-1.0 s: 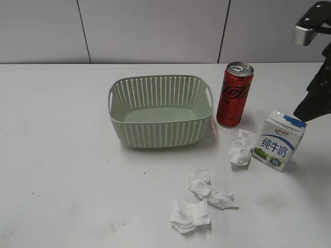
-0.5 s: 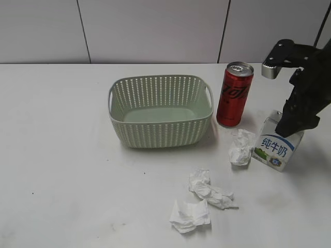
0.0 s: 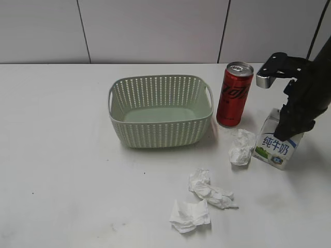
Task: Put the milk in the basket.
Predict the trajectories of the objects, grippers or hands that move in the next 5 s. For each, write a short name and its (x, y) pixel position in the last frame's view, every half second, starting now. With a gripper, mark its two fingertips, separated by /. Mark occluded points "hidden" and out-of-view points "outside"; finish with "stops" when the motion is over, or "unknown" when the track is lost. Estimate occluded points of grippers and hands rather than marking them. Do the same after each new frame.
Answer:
white and blue milk carton: (279, 139) (297, 125) (245, 68) (188, 61) (173, 95) (167, 107) (167, 104) stops
robot's right gripper: (283, 142)/(287, 131) (302, 133)/(306, 122) (272, 62)/(273, 46) (182, 73)/(180, 60) (169, 107)/(168, 95) (168, 90)/(168, 65) (264, 45)/(286, 26) outside outside outside outside

